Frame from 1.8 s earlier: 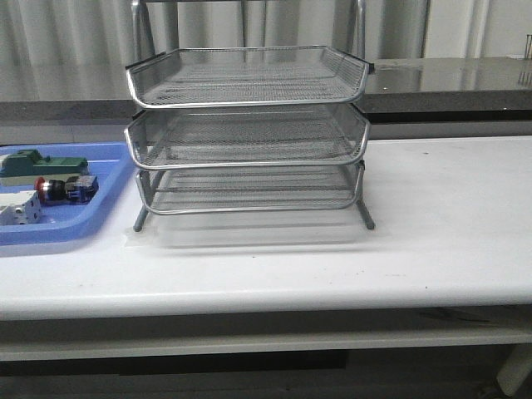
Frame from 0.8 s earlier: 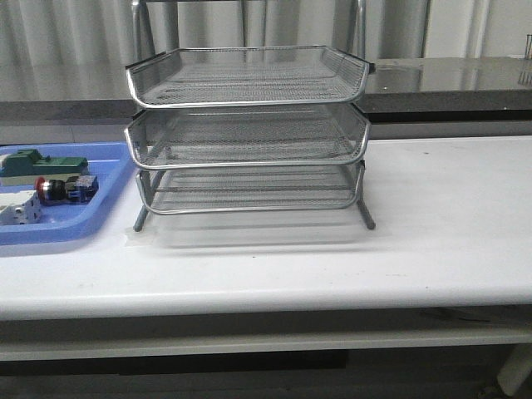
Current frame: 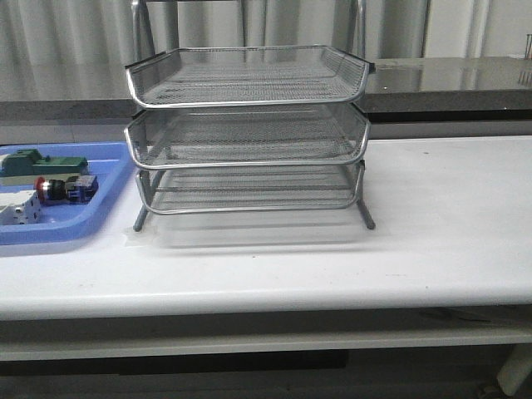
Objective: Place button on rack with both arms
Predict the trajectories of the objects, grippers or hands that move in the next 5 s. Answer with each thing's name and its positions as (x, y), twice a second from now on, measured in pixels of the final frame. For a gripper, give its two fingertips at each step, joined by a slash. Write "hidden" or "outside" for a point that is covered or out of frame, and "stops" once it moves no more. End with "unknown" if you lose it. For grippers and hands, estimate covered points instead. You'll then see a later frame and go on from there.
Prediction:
silver mesh tray: (247, 136) (247, 136) (247, 136) (247, 136) (247, 136) (247, 136) (247, 136) (245, 138) (242, 149) (243, 166) (242, 174)
robot's right gripper: outside outside outside (458, 127)/(491, 161) (385, 119)/(407, 150) (340, 135)/(360, 163) (331, 156)/(343, 173) (329, 156)/(337, 169) (333, 185)/(342, 199) (360, 216)/(372, 232) (354, 210)/(389, 247)

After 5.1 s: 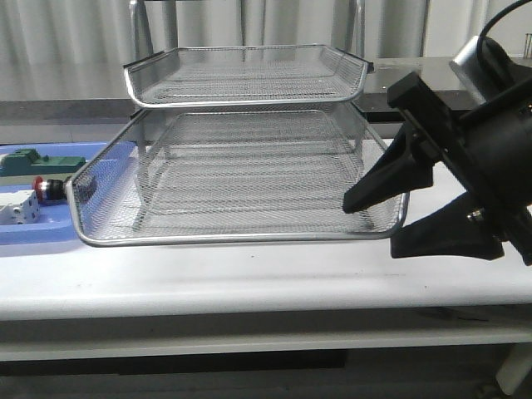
robot's right gripper: (351, 210)/(389, 249) (373, 194)/(416, 226) outside outside outside outside stops

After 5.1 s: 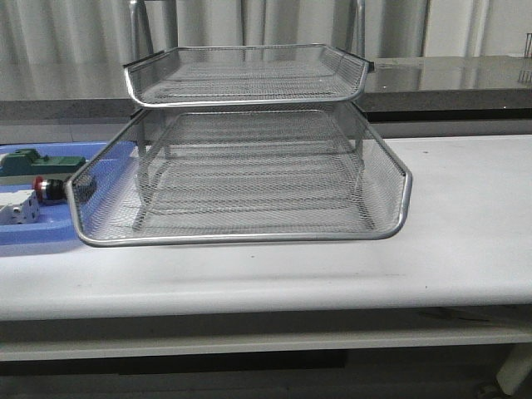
red-capped push button: (66, 190) (66, 190) (66, 190) (66, 190) (66, 190) (65, 190) (63, 191) (49, 158) (40, 87) (35, 40) hidden
robot's left gripper: outside outside outside (28, 99)/(59, 122) (57, 141)/(81, 165) (62, 177)/(84, 201) (66, 188)/(81, 205) (54, 167)/(63, 179) (20, 87)/(33, 98) outside outside

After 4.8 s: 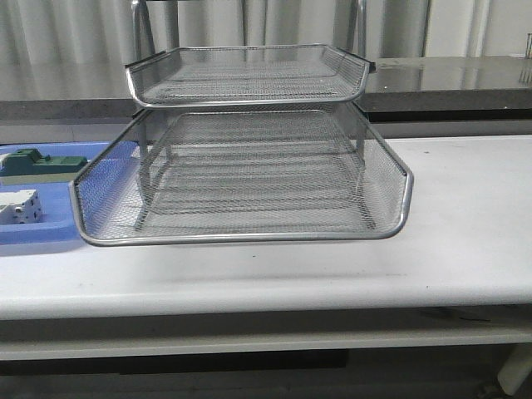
red-capped push button: hidden hidden (250, 71) (239, 121) (237, 156) (238, 165) (239, 168) stops
robot's left gripper: outside outside (267, 40)/(283, 49) (248, 120)/(262, 131) (250, 160)/(264, 172) (246, 154)/(271, 177) (243, 80)/(275, 96) outside/(136, 7) outside outside outside

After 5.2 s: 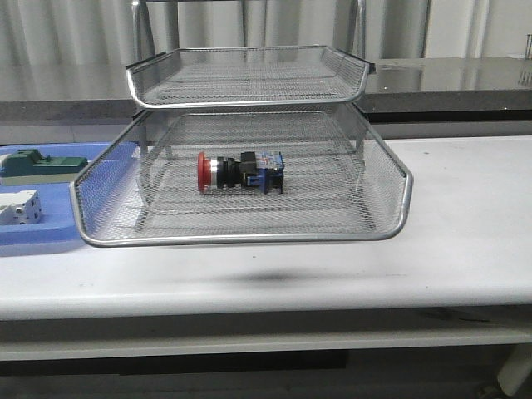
red-capped push button: (240, 171) (240, 171) (240, 171) (240, 171) (240, 171) (240, 171) (240, 171) (241, 165) (242, 154) (244, 144) (244, 137)
silver mesh tray: (241, 175) (241, 175) (241, 175) (241, 175) (241, 175) (241, 175) (241, 175) (241, 169) (242, 160) (243, 151) (244, 145)
robot's right gripper: outside outside outside outside outside outside (405, 220)/(405, 220) (296, 324)/(296, 324) (267, 285)/(267, 285) (278, 219)/(278, 219) (294, 188)/(294, 188)

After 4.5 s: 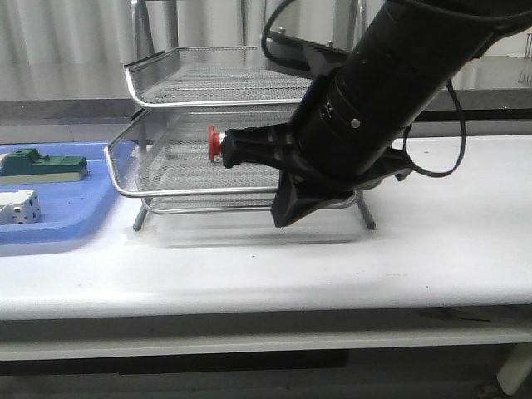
red-capped push button: (244, 144) (244, 137) (245, 130) (246, 125) stops
silver mesh tray: (243, 151) (244, 145) (246, 139) (248, 134) stops
robot's right gripper: (278, 219)/(278, 219) (294, 188)/(294, 188) (298, 187)/(298, 187) (355, 87)/(355, 87) outside outside outside outside outside outside outside

